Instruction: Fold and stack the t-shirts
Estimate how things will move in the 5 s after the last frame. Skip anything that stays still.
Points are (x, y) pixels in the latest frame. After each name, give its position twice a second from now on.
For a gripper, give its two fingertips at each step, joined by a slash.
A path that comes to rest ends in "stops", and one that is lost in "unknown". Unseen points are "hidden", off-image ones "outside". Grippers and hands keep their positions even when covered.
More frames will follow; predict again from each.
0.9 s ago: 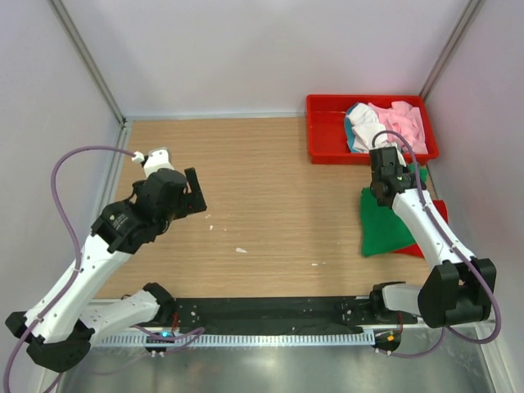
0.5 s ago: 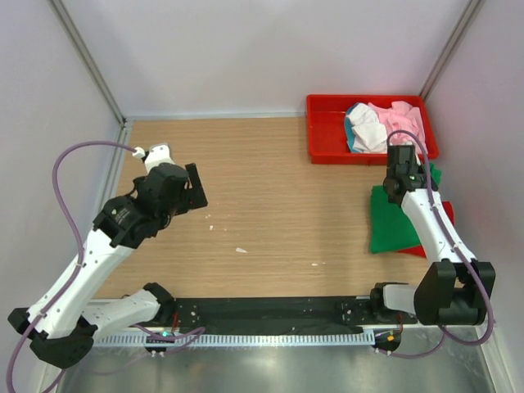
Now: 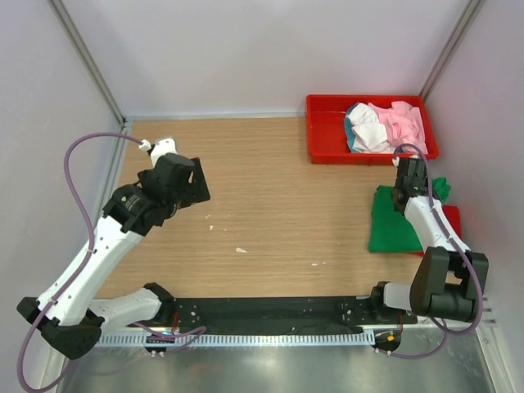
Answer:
green t-shirt: (409, 218) (412, 215) (411, 210) (410, 205) (411, 204) (414, 211) (417, 216) (419, 219) stops
robot's left gripper: (170, 196)/(203, 188) (169, 195)/(201, 186) (171, 197)/(203, 188) (171, 198)/(203, 189) (171, 201)/(203, 191) (171, 201)/(203, 191) (171, 201)/(203, 191) (168, 201)/(199, 190) (169, 195)/(199, 182) (151, 154)/(176, 136) (153, 194)/(178, 177)
robot's right gripper: (439, 207)/(439, 207) (440, 194)/(440, 194) (429, 184)/(430, 184) (414, 175)/(415, 175) (419, 173)/(419, 173) (436, 189)/(436, 189) (447, 201)/(447, 201) (437, 176)/(473, 173) (395, 152)/(424, 164) (367, 112)/(393, 121) (349, 169)/(372, 179)

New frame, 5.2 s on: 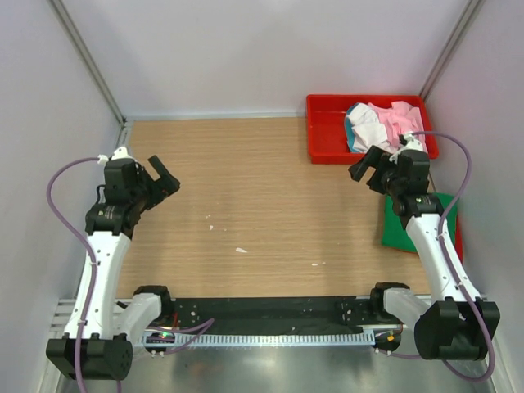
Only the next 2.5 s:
robot's left gripper: (153, 198)/(178, 181) (151, 197)/(176, 180) (149, 196)/(175, 181) (147, 202)/(173, 186) (159, 231)/(179, 213) (162, 234)/(180, 217)
robot's right gripper: (351, 168)/(375, 179) (354, 164)/(378, 174) (356, 159)/(381, 169) (361, 170)/(387, 179) (356, 209)/(377, 220) (355, 214)/(374, 226)

